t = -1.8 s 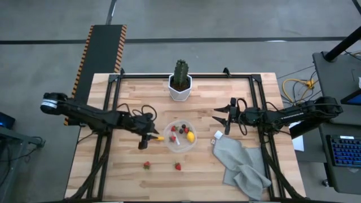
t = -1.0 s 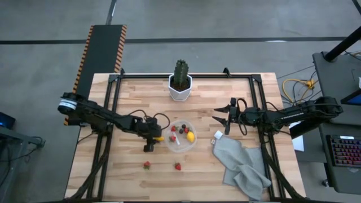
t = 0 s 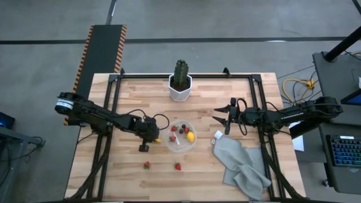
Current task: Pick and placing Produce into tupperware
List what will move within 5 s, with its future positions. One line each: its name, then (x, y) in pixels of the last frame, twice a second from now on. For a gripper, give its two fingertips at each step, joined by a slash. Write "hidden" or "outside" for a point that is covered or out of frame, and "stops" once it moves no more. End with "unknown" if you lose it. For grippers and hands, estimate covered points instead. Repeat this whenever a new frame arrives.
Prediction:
yellow fruit slice: (156, 139) (163, 136) (171, 133) (176, 131) (177, 132) stops
robot's left gripper: (157, 140)/(157, 140) (161, 135)/(161, 135) (172, 131)/(172, 131) (177, 131)/(177, 131) (177, 131)/(177, 131) (177, 131)/(177, 132) (178, 130)/(176, 133) (170, 129)/(169, 132) (153, 138)/(152, 142) (149, 159)/(148, 163) (144, 166)/(144, 169)

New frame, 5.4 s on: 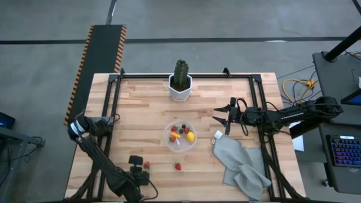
robot's left gripper: (142, 173)/(141, 177) (141, 171)/(141, 174) (143, 169)/(143, 172) (146, 170)/(146, 174) (146, 169)/(145, 172) (144, 166)/(144, 169) (143, 167)/(143, 170) (144, 167)/(144, 170) (146, 166)/(146, 169) stops

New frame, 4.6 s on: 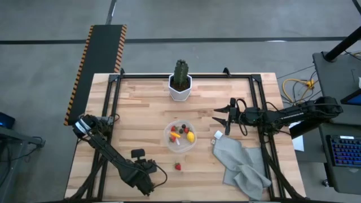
red strawberry: hidden hidden hidden hidden (165, 138) hidden hidden hidden hidden (176, 136) (176, 136)
robot's left gripper: (146, 166)/(146, 169) (146, 166)/(147, 169) (146, 167)/(146, 167) (147, 161)/(147, 161) (156, 143)/(156, 143) (169, 133)/(169, 133) (171, 134)/(171, 134) (172, 134)/(172, 135) (174, 134)/(173, 137) (144, 113)/(144, 117) (139, 119)/(139, 123)

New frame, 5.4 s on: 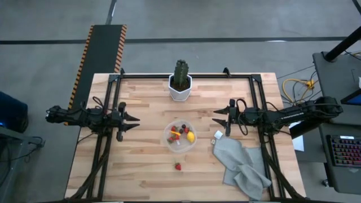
robot's right gripper: (212, 118)/(213, 112) (208, 138)/(207, 130) (189, 146)/(191, 135) (182, 162)/(185, 150) (175, 171)/(181, 161) (173, 172)/(180, 163) (175, 171)/(182, 163) (174, 170)/(180, 163) (175, 170)/(180, 163) (177, 168)/(180, 165) (176, 166)/(179, 162)

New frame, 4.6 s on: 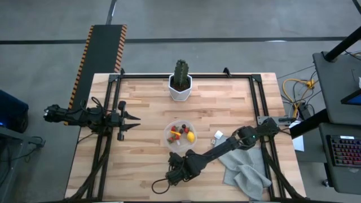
robot's left gripper: (140, 120)/(140, 123) (140, 120)/(140, 123) (140, 120)/(140, 123) (140, 120)/(140, 124) (140, 120)/(140, 124) (140, 120)/(140, 124) (131, 124)/(130, 128) (124, 115)/(123, 119) (129, 107)/(129, 111) (135, 107)/(135, 111) (129, 110)/(129, 114)
robot's right gripper: (177, 168)/(180, 165) (175, 163)/(177, 160) (178, 144)/(180, 140) (182, 140)/(184, 136) (184, 142)/(186, 138) (180, 141)/(185, 134) (162, 141)/(164, 132) (202, 148)/(203, 139) (225, 132)/(224, 126) (217, 115)/(217, 110) (225, 112)/(225, 106)

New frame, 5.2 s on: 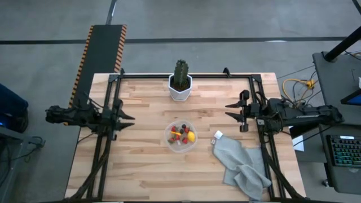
robot's left gripper: (135, 119)/(134, 123) (138, 115)/(138, 119) (142, 116)/(142, 119) (142, 118)/(142, 118) stops
robot's right gripper: (225, 112)/(225, 107) (223, 113)/(223, 108) (222, 114)/(222, 109) (222, 114)/(222, 109) (223, 120)/(222, 119) (225, 123)/(225, 123) (225, 123)/(225, 123) (225, 122)/(225, 122) (228, 119)/(228, 119) (230, 122)/(230, 122) (229, 122)/(229, 122)

